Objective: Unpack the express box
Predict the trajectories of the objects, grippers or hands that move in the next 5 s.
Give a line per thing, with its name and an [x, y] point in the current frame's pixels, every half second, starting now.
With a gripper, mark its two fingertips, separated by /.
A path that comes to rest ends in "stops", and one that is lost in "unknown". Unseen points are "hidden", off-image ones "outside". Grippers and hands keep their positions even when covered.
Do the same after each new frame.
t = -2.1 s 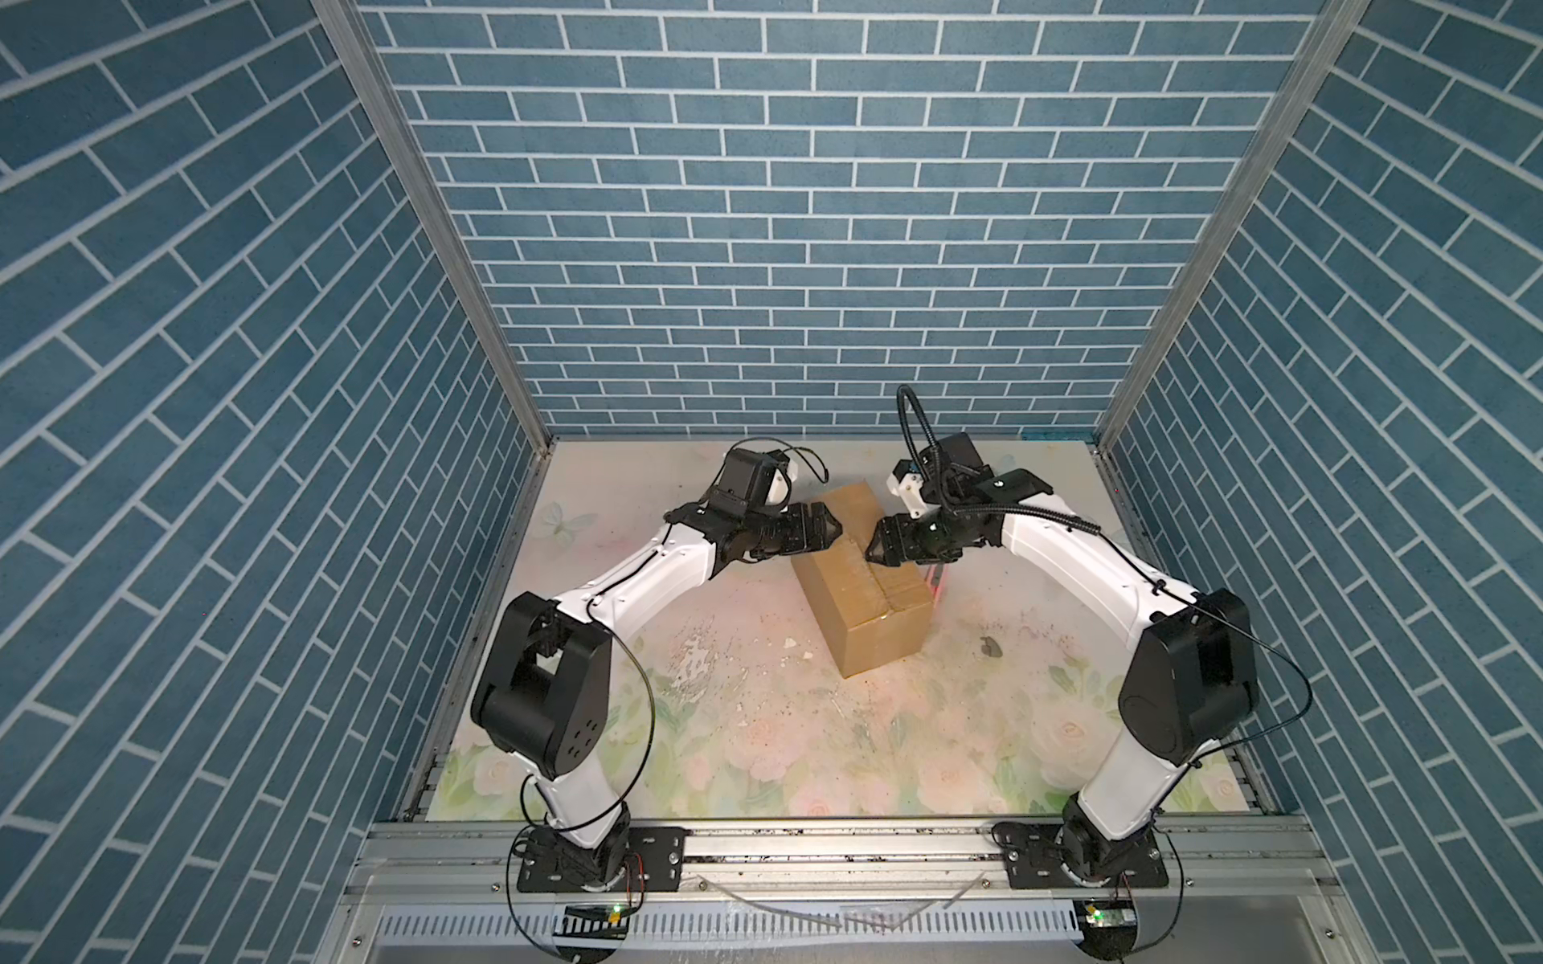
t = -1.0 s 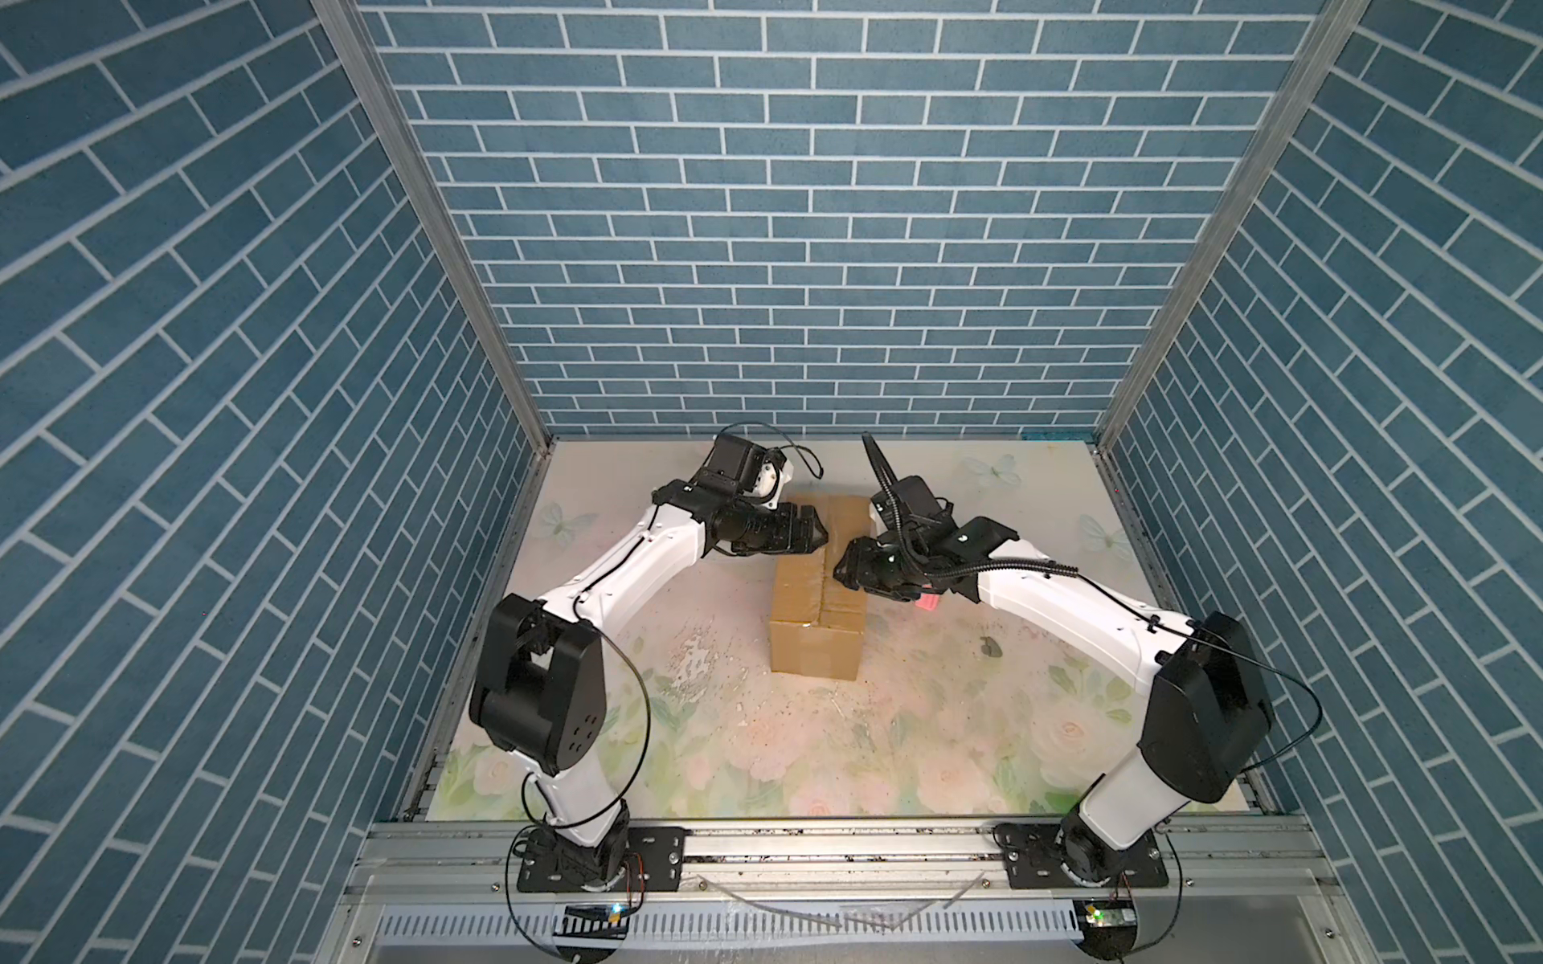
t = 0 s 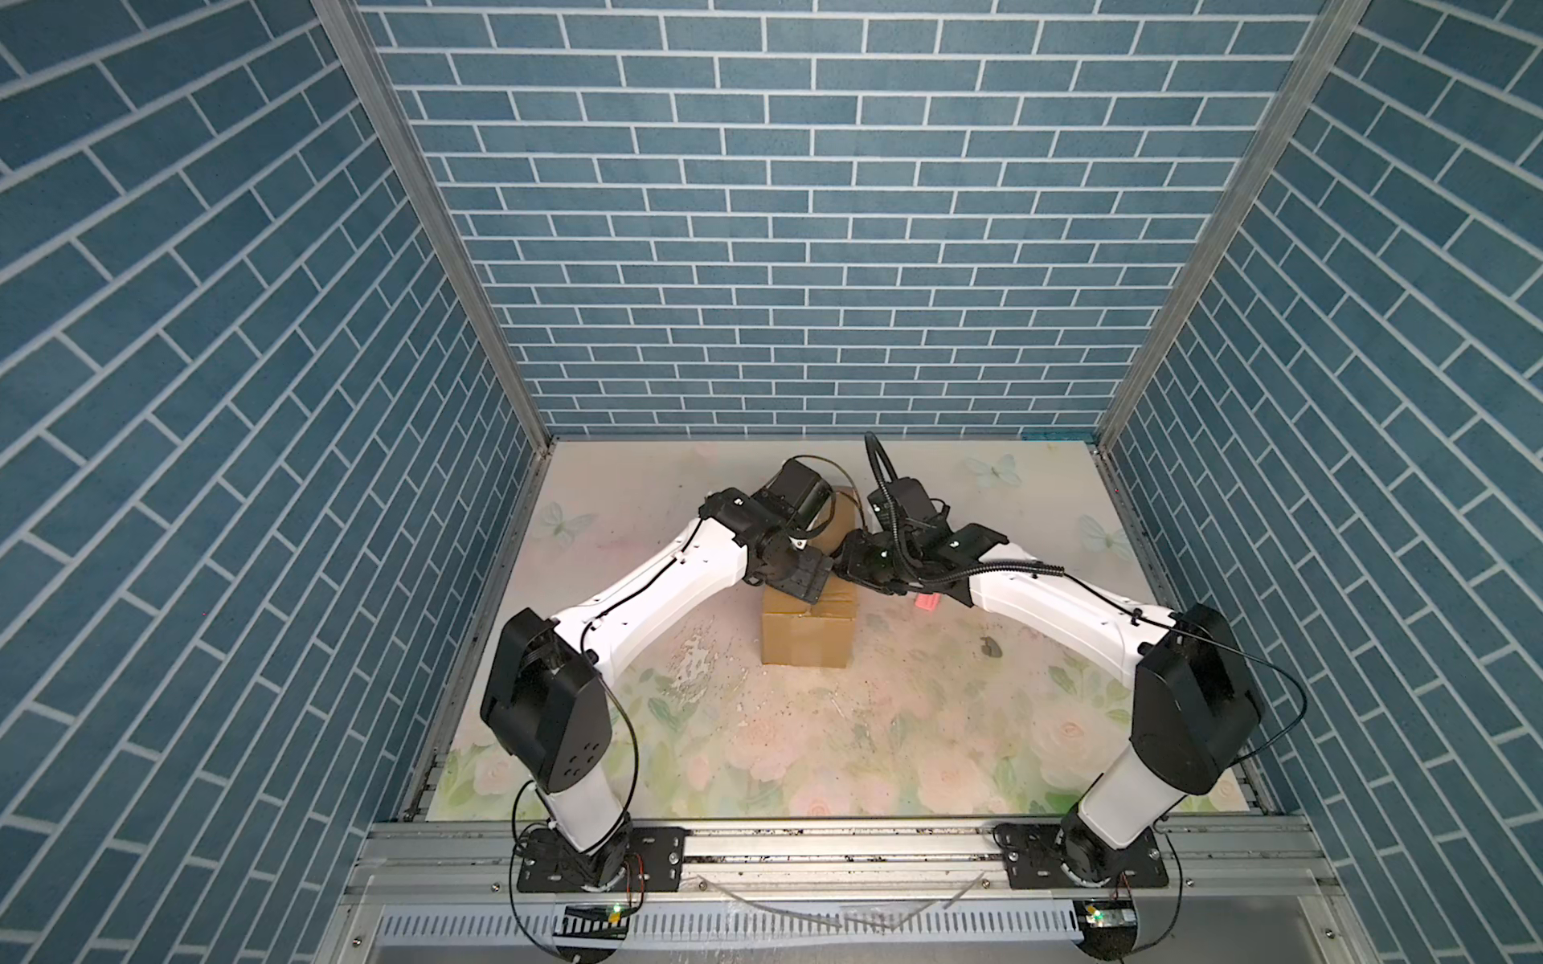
robot's left gripper: [768, 564]/[817, 585] [762, 557]/[811, 579] [758, 553]/[807, 572] [757, 551]/[792, 559] [739, 546]/[793, 553] [764, 544]/[812, 555] [738, 539]/[785, 549] [731, 540]/[769, 541] [732, 535]/[750, 531] [744, 530]/[752, 527] [733, 557]/[740, 553]
robot's right gripper: [828, 563]/[849, 572] [826, 558]/[843, 567] [823, 555]/[839, 564] [820, 555]/[836, 565] [813, 558]/[836, 570] [810, 558]/[841, 574] [806, 558]/[838, 574] [806, 556]/[839, 572] [809, 556]/[843, 571] [822, 553]/[861, 564] [797, 527]/[857, 533]

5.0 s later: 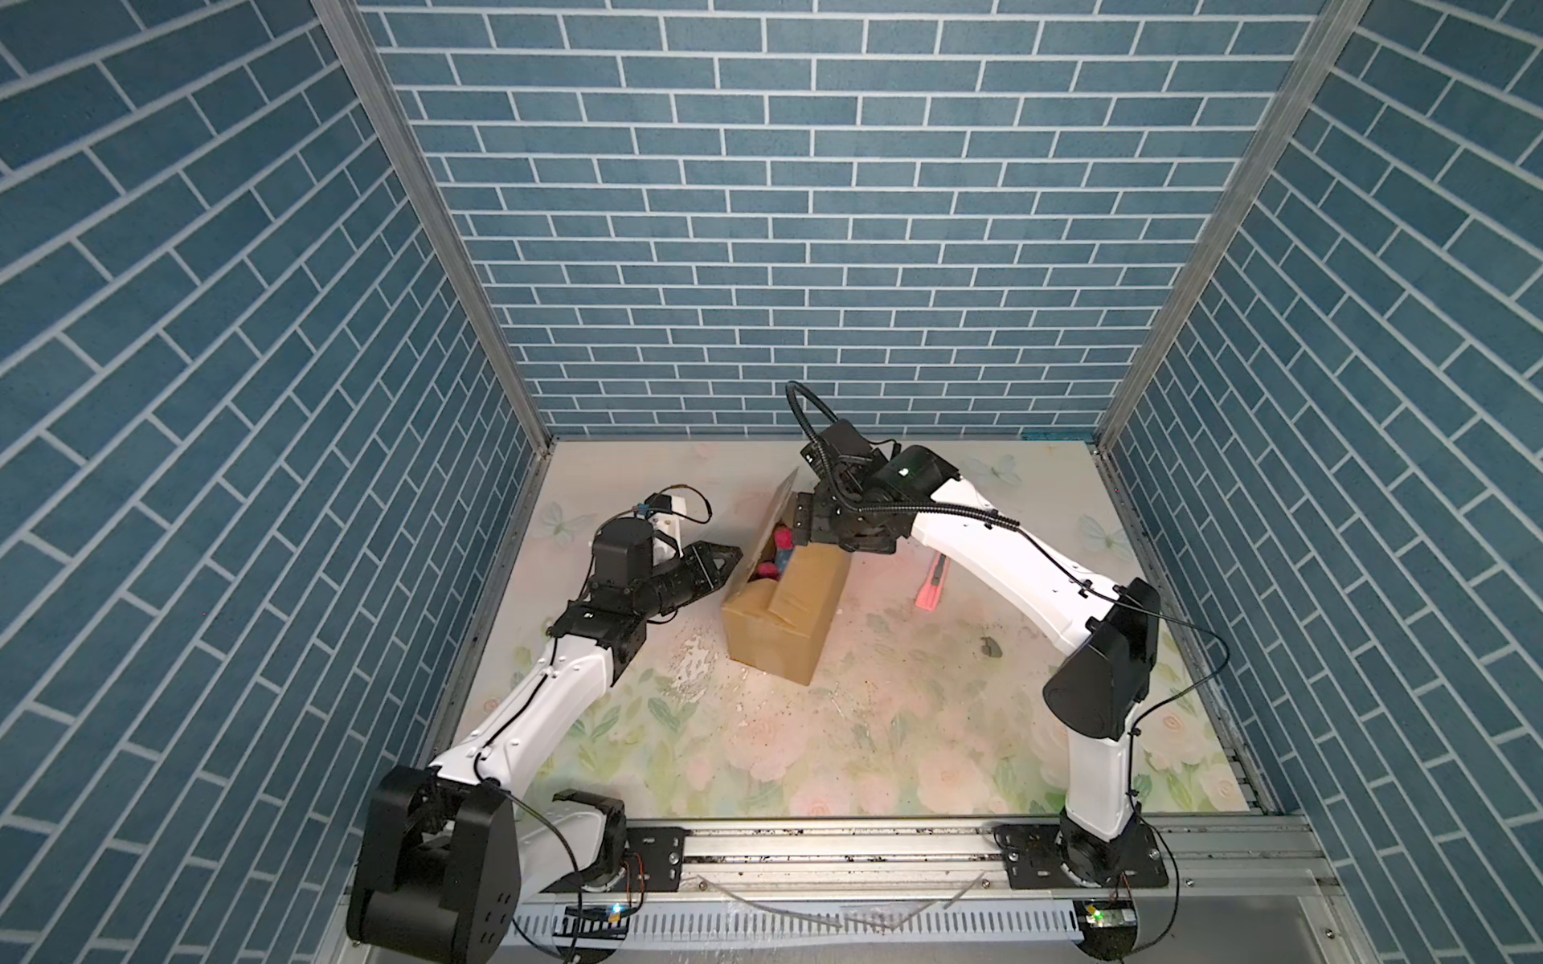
brown cardboard box: [788, 588] [799, 595] [801, 595] [807, 597] [819, 601] [829, 606] [844, 615] [840, 615] [834, 614] stops
pink, blue and white plush toy: [791, 581] [802, 586] [803, 586] [808, 588] [819, 594] [831, 601] [839, 607] [838, 607] [832, 607] stops
robot's left gripper: [733, 556]/[740, 552] [727, 554]/[739, 548] [724, 559]/[739, 552] [725, 561]/[741, 554] [736, 544]/[769, 538] [776, 548]/[818, 555] [812, 553]/[855, 566] [799, 566]/[839, 576] [780, 569]/[809, 574] [760, 570]/[783, 569] [750, 597]/[774, 594]
robot's right gripper: [799, 529]/[858, 535] [805, 537]/[868, 541] [799, 540]/[862, 540] [830, 545]/[886, 542] [858, 540]/[880, 539] [891, 553]/[892, 553] stops

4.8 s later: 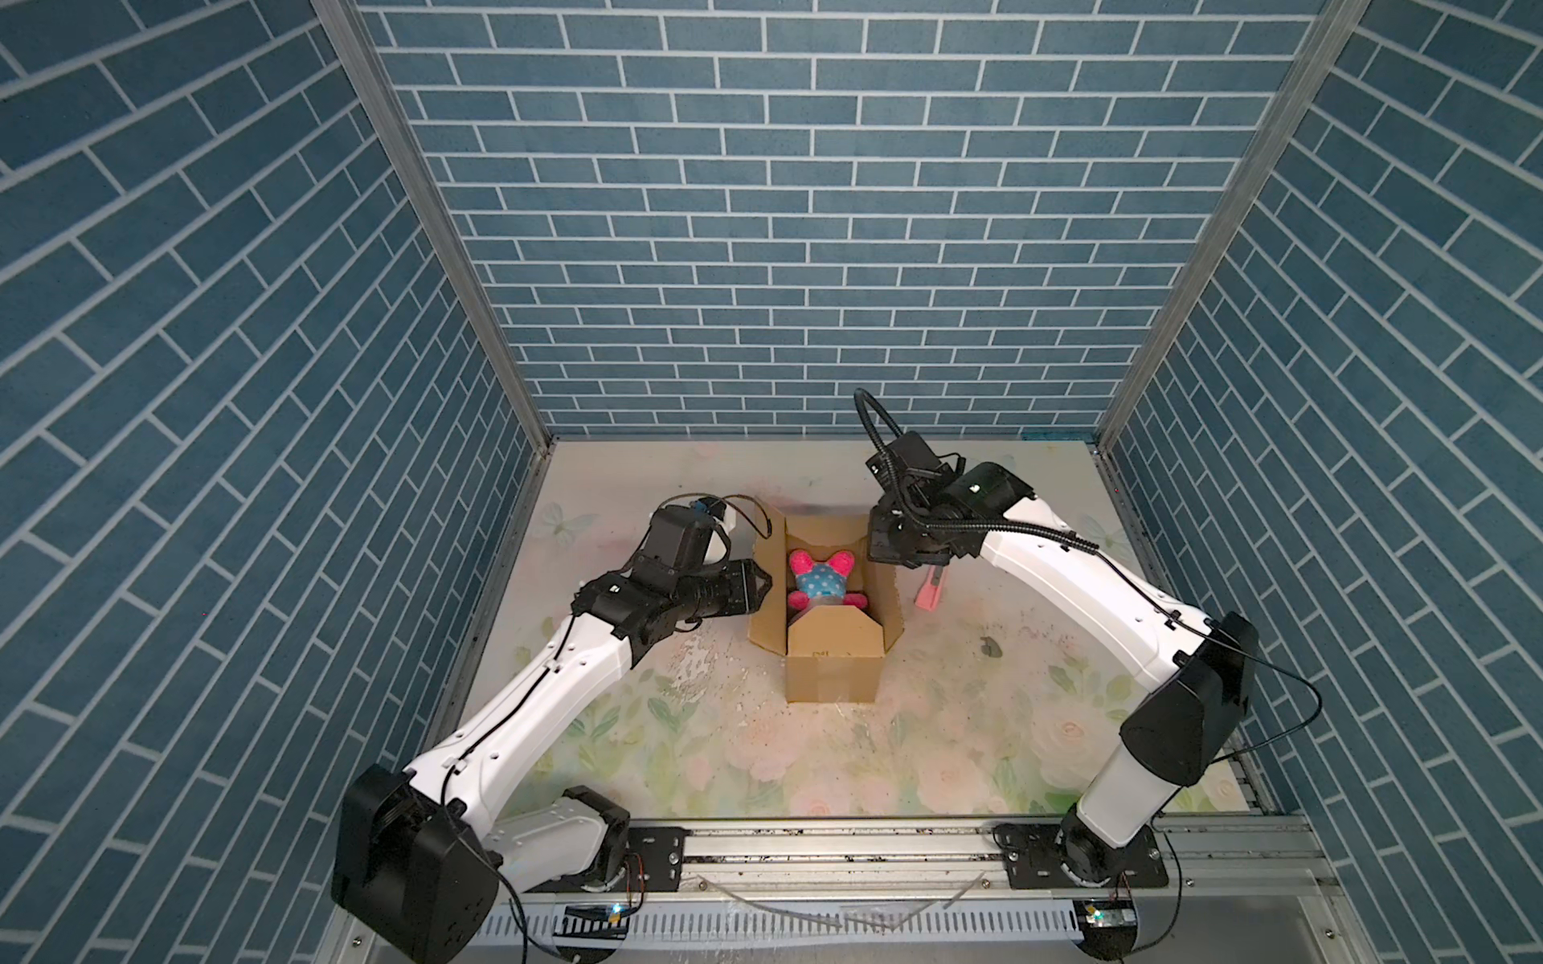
robot's left gripper: [746, 586]/[771, 583] [748, 606]/[772, 601] [715, 582]/[770, 580] [766, 490]/[816, 531] [792, 524]/[823, 576] [794, 518]/[824, 567] [793, 515]/[825, 563] [786, 500]/[819, 547] [769, 474]/[801, 510] [789, 496]/[807, 513] [779, 494]/[800, 510]
robot's right gripper: [887, 546]/[888, 546] [878, 542]/[879, 542] [865, 539]/[875, 539] [879, 511]/[917, 511] [891, 560]/[932, 562] [864, 568]/[904, 570] [848, 593]/[876, 592] [872, 584]/[873, 584] [894, 584]/[895, 584] [902, 582]/[918, 583] [890, 553]/[916, 551]

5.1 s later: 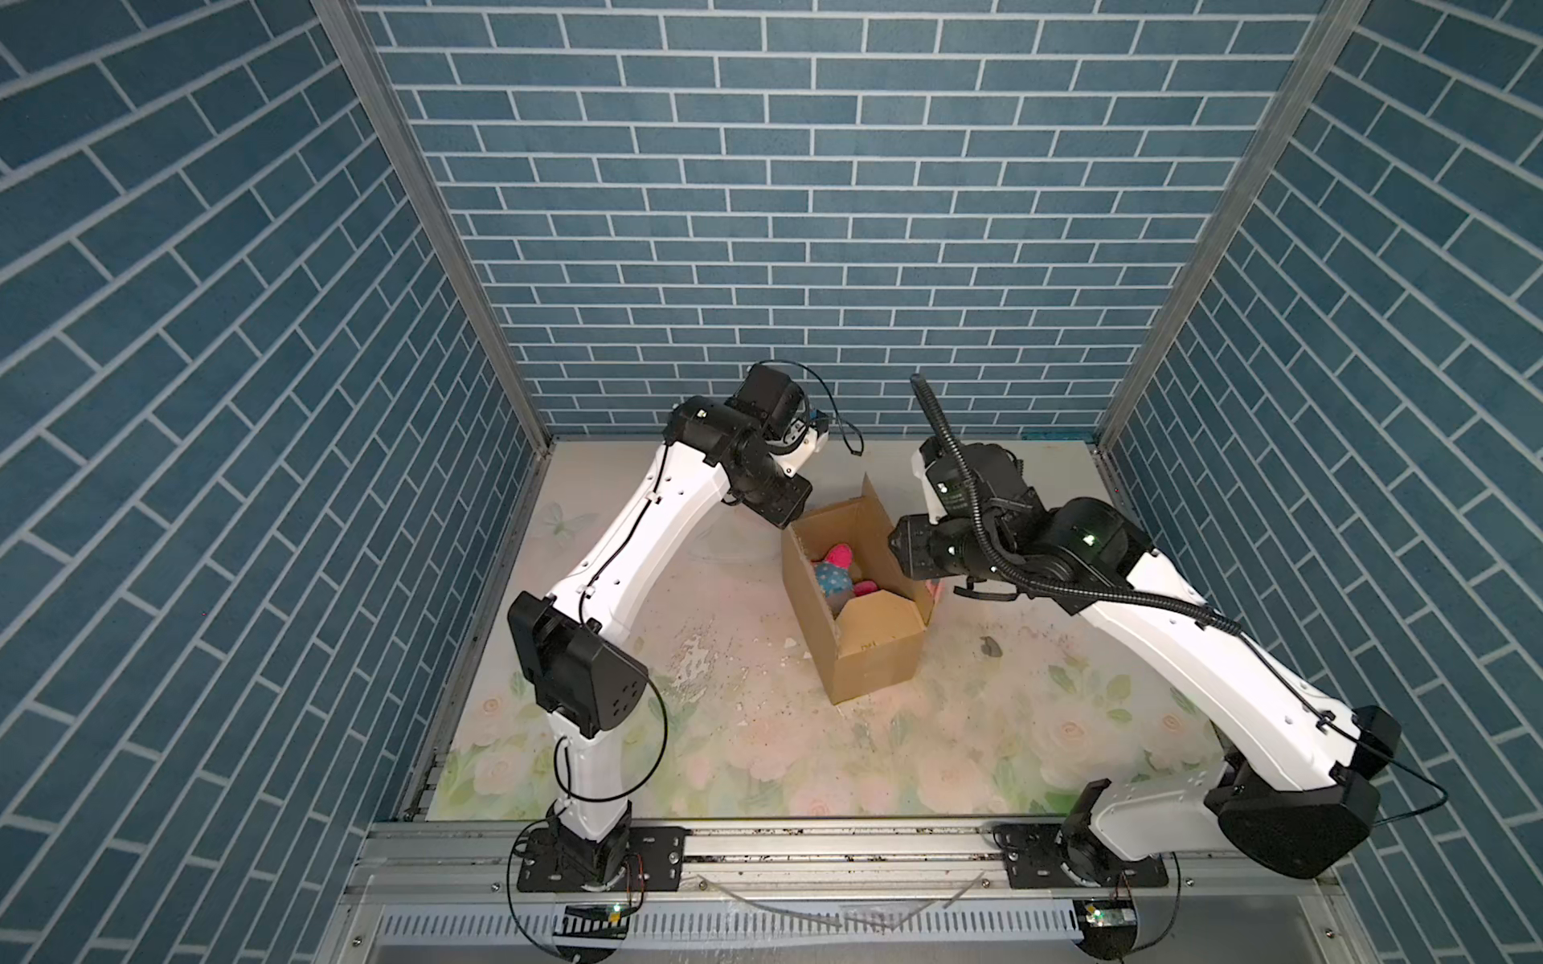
brown cardboard box: [856, 593] [856, 593] [856, 593] [850, 593] [843, 586] [841, 581] [842, 581] [846, 571] [852, 542] [847, 546] [836, 567]
pink, blue and white plush toy: [844, 600] [844, 600] [844, 600] hidden hidden hidden hidden hidden [846, 540] [840, 546] [830, 546]
robot's left gripper: [775, 499]/[798, 515] [674, 486]/[705, 486] [670, 538]/[696, 530] [671, 540]/[696, 532] [672, 540]/[696, 532] [675, 541]/[699, 532] [684, 537]/[706, 526] [689, 533]/[711, 519] [710, 535]/[738, 518] [756, 531]/[787, 520] [772, 543]/[797, 533]
robot's right gripper: [889, 540]/[915, 537] [841, 546]/[852, 543] [833, 572]/[860, 566] [812, 596]/[860, 584] [802, 593]/[850, 582] [805, 615]/[852, 604] [819, 612]/[829, 610] [836, 591]/[838, 590] [834, 557]/[837, 556] [830, 570]/[833, 569] [818, 571]/[821, 570]

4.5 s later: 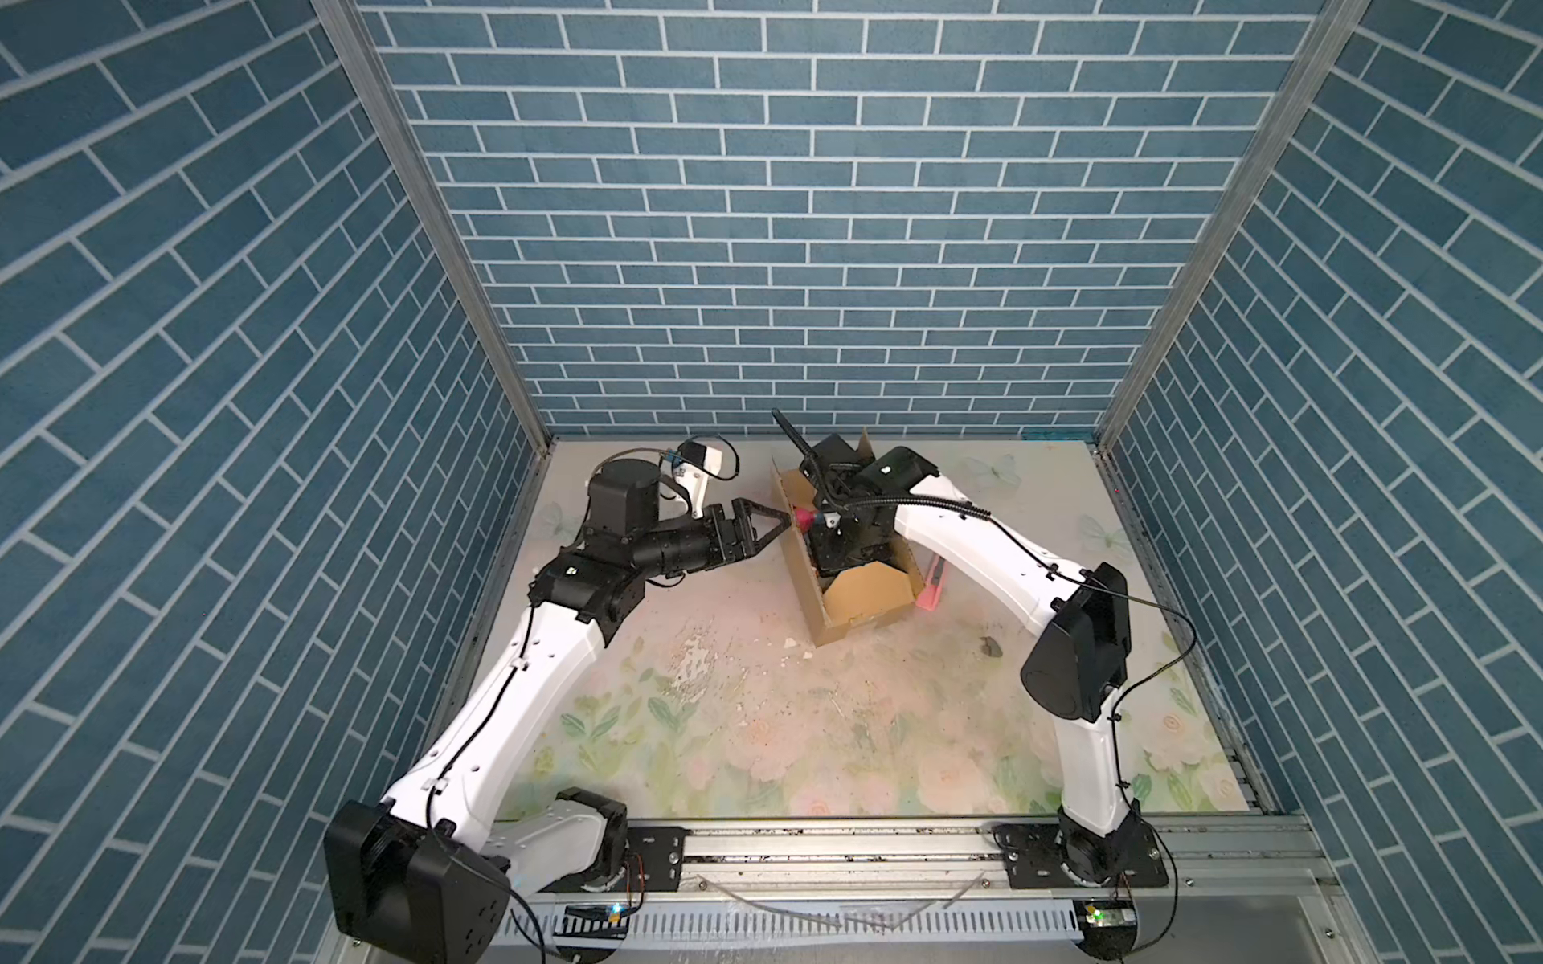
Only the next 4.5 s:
brown cardboard box: [846, 547] [836, 568] [825, 589] stops
pink, blue and white plush toy: [839, 547] [830, 546] [820, 545] [834, 511] [1032, 482] [1050, 557] [1031, 573] stops
robot's left gripper: [758, 531]/[789, 520] [771, 543]/[796, 534] [757, 545]/[785, 534] [730, 511]/[766, 499] [681, 504]/[729, 490] [646, 523]/[704, 510] [630, 537]/[691, 524] [605, 544]/[669, 528] [572, 590]/[635, 574] [589, 583]/[648, 577]
robot's right gripper: [830, 570]/[832, 569] [818, 571]/[820, 570] [811, 549]/[814, 549] [831, 505]/[834, 505] [1033, 483]/[1036, 484] [1040, 559]/[1042, 560] [1011, 569]/[1038, 576] [1021, 537]/[1079, 551] [1049, 562]/[1112, 581] [1043, 568]/[1104, 585]

